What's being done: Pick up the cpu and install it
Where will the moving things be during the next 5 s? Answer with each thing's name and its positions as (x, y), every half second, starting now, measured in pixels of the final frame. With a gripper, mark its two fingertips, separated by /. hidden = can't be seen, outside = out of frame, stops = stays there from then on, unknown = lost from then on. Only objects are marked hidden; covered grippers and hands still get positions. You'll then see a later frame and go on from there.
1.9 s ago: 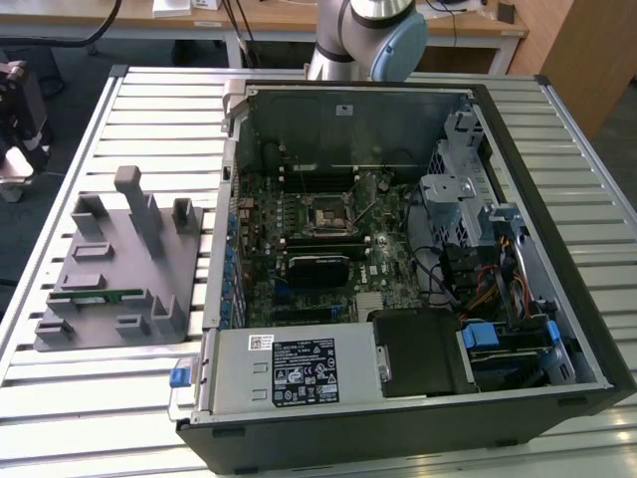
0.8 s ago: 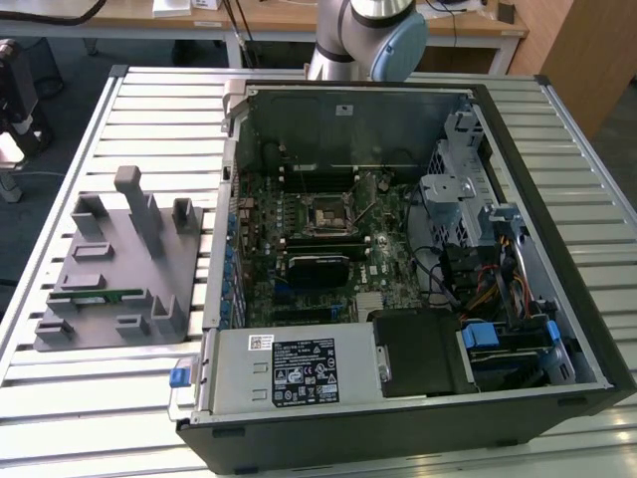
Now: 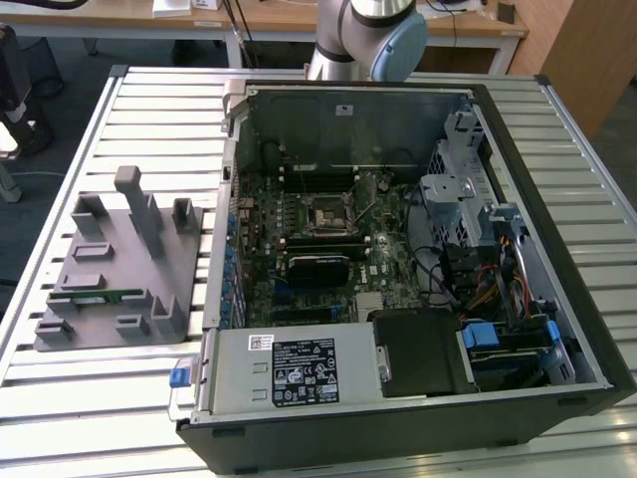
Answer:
silver square CPU: (0, 140) (2, 140) (8, 140) (20, 140) (32, 140) (44, 140) (57, 140) (71, 140) (86, 140) (101, 140) (115, 140)
black two-finger gripper: (0, 142)/(24, 141) (0, 142)/(26, 141) (3, 142)/(33, 141) (10, 142)/(44, 141) (16, 142)/(56, 141) (25, 142)/(69, 141) (38, 142)/(82, 141) (52, 142)/(96, 142) (67, 142)/(110, 142) (82, 142)/(124, 142) (96, 142)/(138, 142)

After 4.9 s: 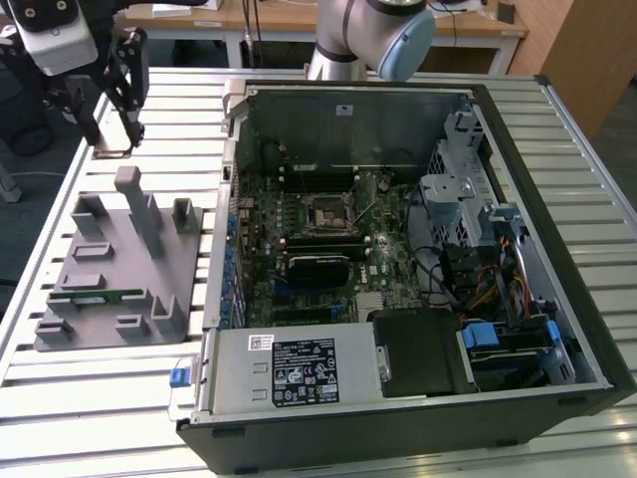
silver square CPU: (112, 140) (126, 140) (139, 140) (153, 140) (166, 139) (179, 139) (192, 139) (205, 139) (218, 138) (232, 138) (245, 138)
black two-finger gripper: (94, 142)/(135, 142) (107, 142)/(149, 142) (120, 142)/(162, 142) (134, 142)/(176, 142) (147, 141)/(189, 142) (161, 141)/(202, 142) (173, 141)/(214, 141) (186, 141)/(226, 141) (199, 140)/(240, 141) (213, 140)/(253, 141) (226, 140)/(266, 141)

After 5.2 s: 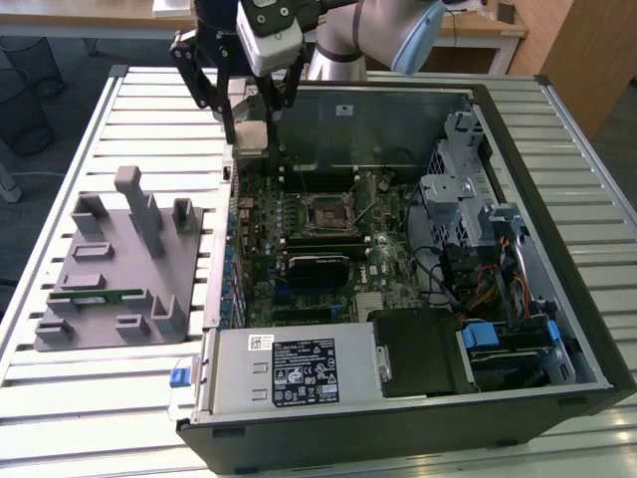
silver square CPU: (251, 138) (266, 138) (276, 138) (286, 138) (298, 138) (300, 133) (302, 128) (306, 123) (311, 120) (317, 118) (324, 119)
black two-finger gripper: (231, 140)/(272, 141) (246, 140)/(287, 141) (256, 140)/(297, 141) (266, 140)/(307, 141) (278, 140)/(318, 140) (280, 135)/(321, 135) (283, 130)/(323, 130) (287, 125)/(326, 126) (292, 122)/(330, 123) (298, 122)/(335, 122) (306, 122)/(344, 122)

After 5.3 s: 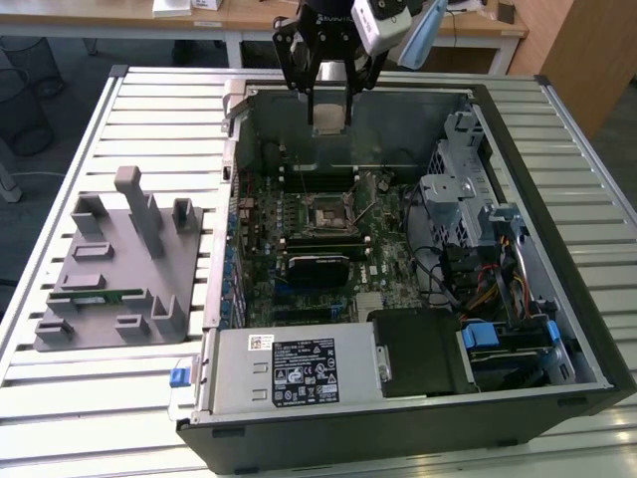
black two-finger gripper: (311, 122)/(348, 122) (313, 122)/(351, 123) (315, 122)/(352, 124) (315, 122)/(352, 126) (315, 121)/(352, 128) (315, 121)/(351, 129) (315, 120)/(351, 131) (315, 120)/(350, 133) (316, 119)/(350, 135) stops

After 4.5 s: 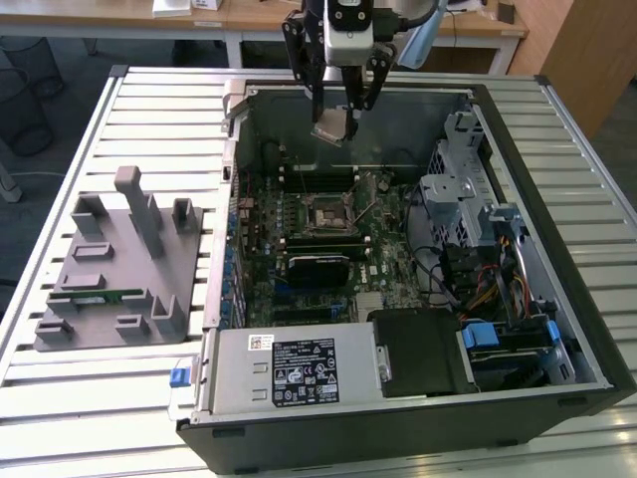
silver square CPU: (331, 125) (331, 126) (331, 126) (331, 127) (331, 129) (331, 131) (331, 134) (331, 136) stops
black two-finger gripper: (316, 119)/(349, 136) (316, 119)/(348, 138) (317, 119)/(347, 139) (318, 120)/(347, 140) (318, 121)/(347, 142) (319, 123)/(346, 146) (320, 124)/(345, 149) (322, 125)/(344, 151) (323, 126)/(343, 153) stops

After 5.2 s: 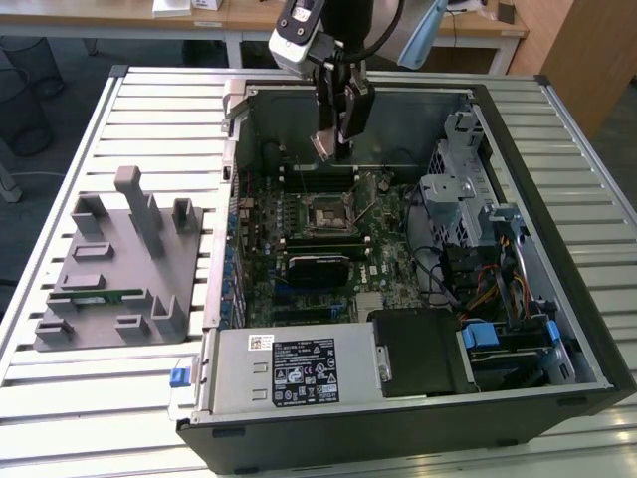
silver square CPU: (330, 141) (330, 144) (330, 147) (330, 149) (330, 151) (330, 152) (330, 153) (330, 155) (329, 159) (329, 165) (329, 169)
black two-finger gripper: (324, 129)/(340, 158) (326, 131)/(339, 161) (327, 133)/(338, 164) (327, 135)/(336, 166) (328, 137)/(336, 167) (328, 138)/(335, 169) (329, 139)/(334, 170) (329, 140)/(333, 171) (329, 144)/(332, 175) (329, 151)/(332, 180) (329, 155)/(332, 184)

